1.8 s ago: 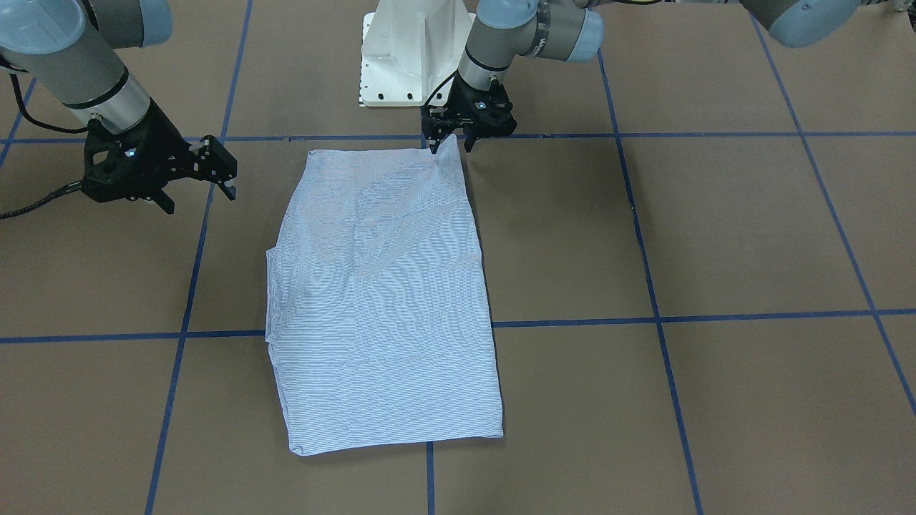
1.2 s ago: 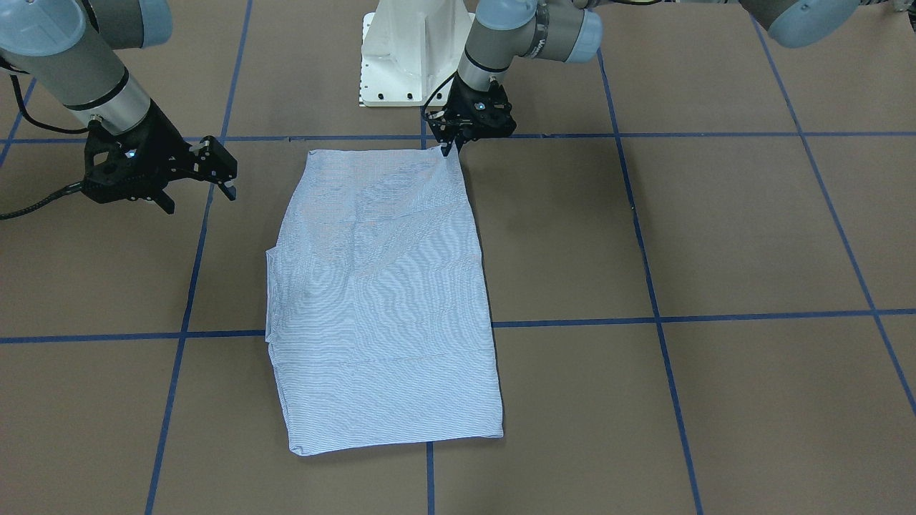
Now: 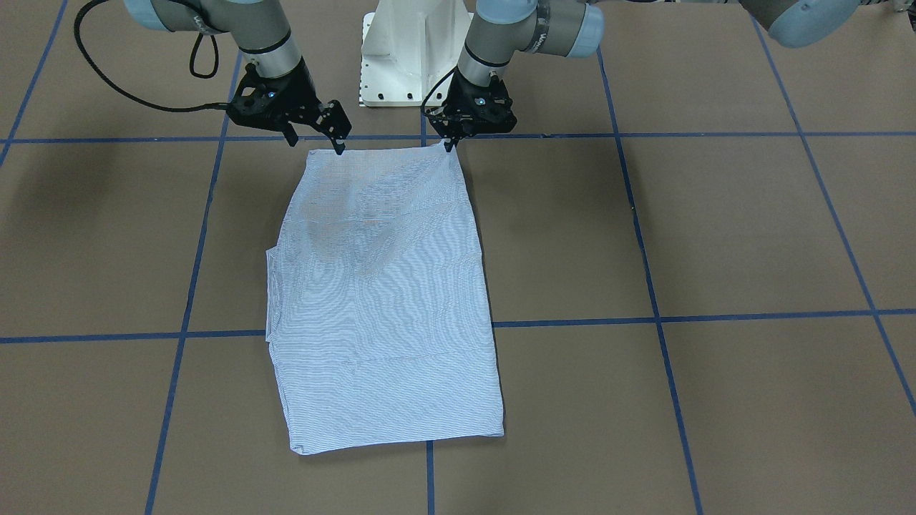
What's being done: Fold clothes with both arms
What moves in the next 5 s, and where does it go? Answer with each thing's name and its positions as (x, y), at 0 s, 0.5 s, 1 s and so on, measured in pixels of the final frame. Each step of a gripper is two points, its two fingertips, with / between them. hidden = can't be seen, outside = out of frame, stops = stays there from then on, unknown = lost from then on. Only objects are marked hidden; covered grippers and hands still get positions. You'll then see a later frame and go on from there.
robot's left gripper: (448, 150)/(448, 150) (448, 150)/(448, 150) (447, 149)/(446, 149) (446, 149)/(446, 149) (446, 149)/(445, 149) (446, 149)/(445, 149) (446, 149)/(445, 149) (446, 149)/(446, 149) (446, 149)/(446, 150) (444, 146)/(444, 146) (445, 125)/(444, 125)
robot's right gripper: (340, 153)/(297, 146) (364, 155)/(323, 141) (359, 166)/(318, 150) (349, 174)/(308, 156) (343, 176)/(303, 157) (342, 176)/(303, 158) (341, 176)/(304, 159) (332, 174)/(316, 166) (329, 168)/(326, 167) (332, 164)/(331, 164) (336, 144)/(335, 144)

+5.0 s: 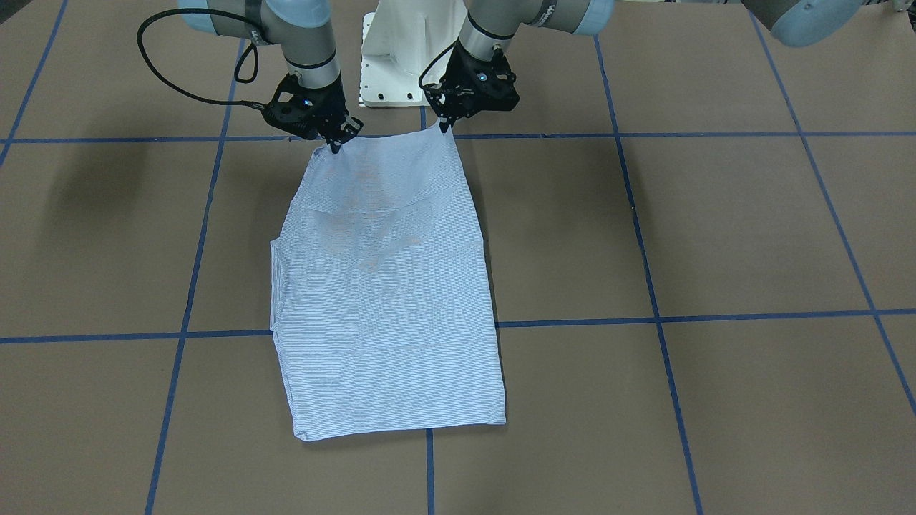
light blue striped garment: (386, 289) (393, 247) (399, 205) (402, 211) (403, 230) (404, 249) (406, 254) (408, 259) stops
robot's left gripper: (444, 128)/(444, 128) (452, 93)/(451, 93) (460, 54)/(459, 54) (467, 67)/(466, 67) (480, 133)/(480, 133) (479, 212)/(478, 212) (490, 247)/(490, 247) (483, 267)/(483, 267) (488, 279)/(487, 279) (519, 286)/(485, 289) (555, 283)/(504, 288)
robot's right gripper: (336, 147)/(335, 147) (337, 101)/(336, 101) (340, 69)/(339, 68) (331, 103)/(330, 103) (337, 154)/(336, 154) (337, 210)/(336, 210) (339, 256)/(338, 256) (343, 282)/(342, 282) (343, 291)/(332, 287) (351, 299)/(303, 283) (376, 279)/(322, 273)

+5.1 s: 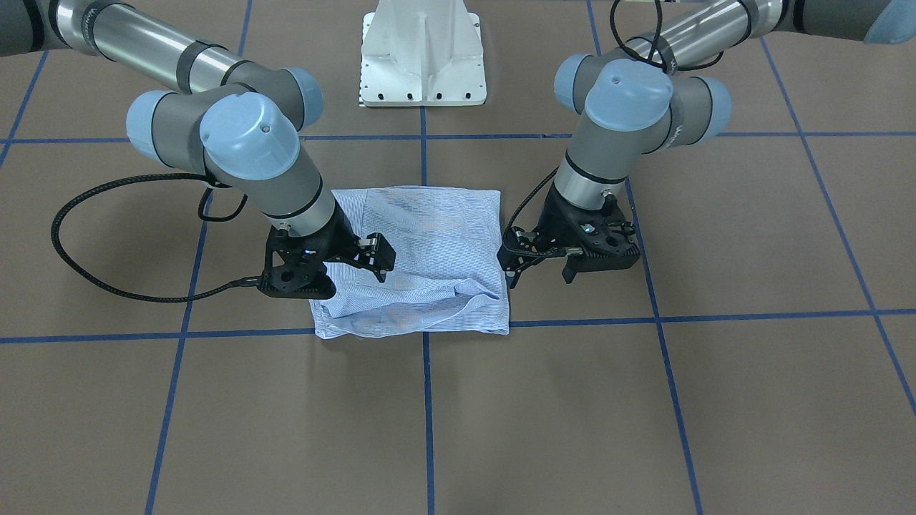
light blue striped garment: (409, 262) (409, 262) (409, 262) (408, 262) (407, 262) (405, 267) (402, 276) (399, 280) stops
robot's left gripper: (562, 281)/(510, 285) (583, 271)/(530, 273) (588, 271)/(535, 274) (588, 271)/(536, 274) (587, 272)/(535, 275) (585, 271)/(534, 275) (584, 271)/(533, 274) (581, 269)/(530, 273) (587, 270)/(535, 273) (656, 263)/(601, 262) (803, 240)/(743, 235)
robot's right gripper: (381, 278)/(326, 276) (375, 281)/(322, 297) (388, 276)/(338, 294) (390, 281)/(349, 296) (375, 290)/(351, 300) (357, 303)/(355, 303) (349, 321)/(347, 322) (364, 335)/(352, 339) (371, 332)/(320, 349) (257, 316)/(190, 333) (83, 263)/(5, 279)

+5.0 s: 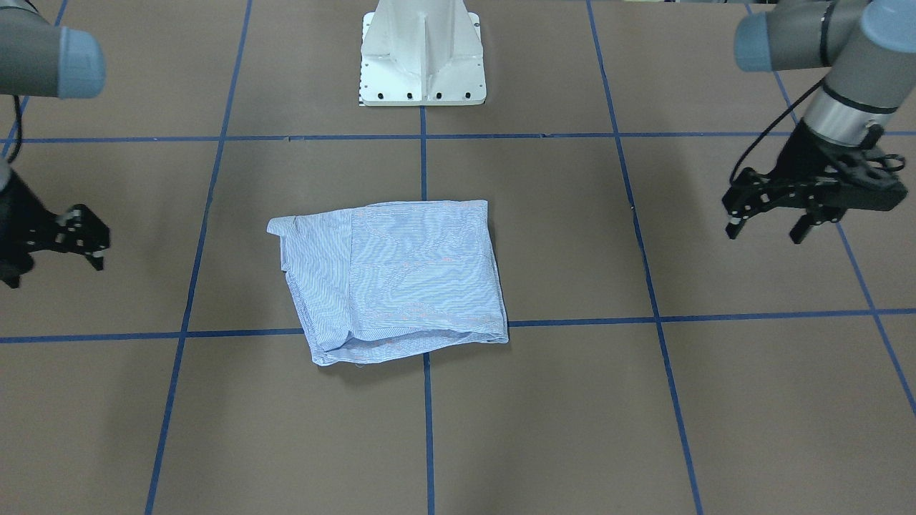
robot's left gripper: (790, 242)/(731, 237) outside/(885, 209) outside outside outside outside outside outside stops
robot's right gripper: (99, 267)/(22, 283) outside outside outside outside stops

